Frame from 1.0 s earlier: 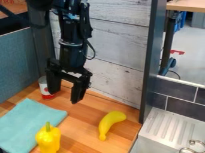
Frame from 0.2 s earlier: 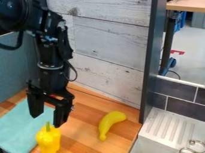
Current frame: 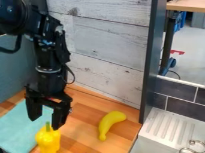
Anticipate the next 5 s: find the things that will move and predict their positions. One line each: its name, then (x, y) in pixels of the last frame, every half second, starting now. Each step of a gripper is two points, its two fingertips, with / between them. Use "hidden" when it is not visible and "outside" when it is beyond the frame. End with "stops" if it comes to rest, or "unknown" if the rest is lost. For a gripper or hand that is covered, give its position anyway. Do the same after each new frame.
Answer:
yellow bell pepper: (48, 139) (48, 139) (48, 139) (48, 139) (52, 121) (60, 88) (58, 87) (61, 93) stops
black robot gripper: (33, 120)/(55, 129) (33, 129)/(55, 137) (32, 129)/(54, 136) (39, 131)/(48, 133) (47, 114)/(51, 115) (55, 81)/(59, 82) (55, 80)/(59, 80) (58, 85)/(62, 87) (58, 85)/(65, 87) (54, 81)/(67, 84) (48, 75)/(67, 80)

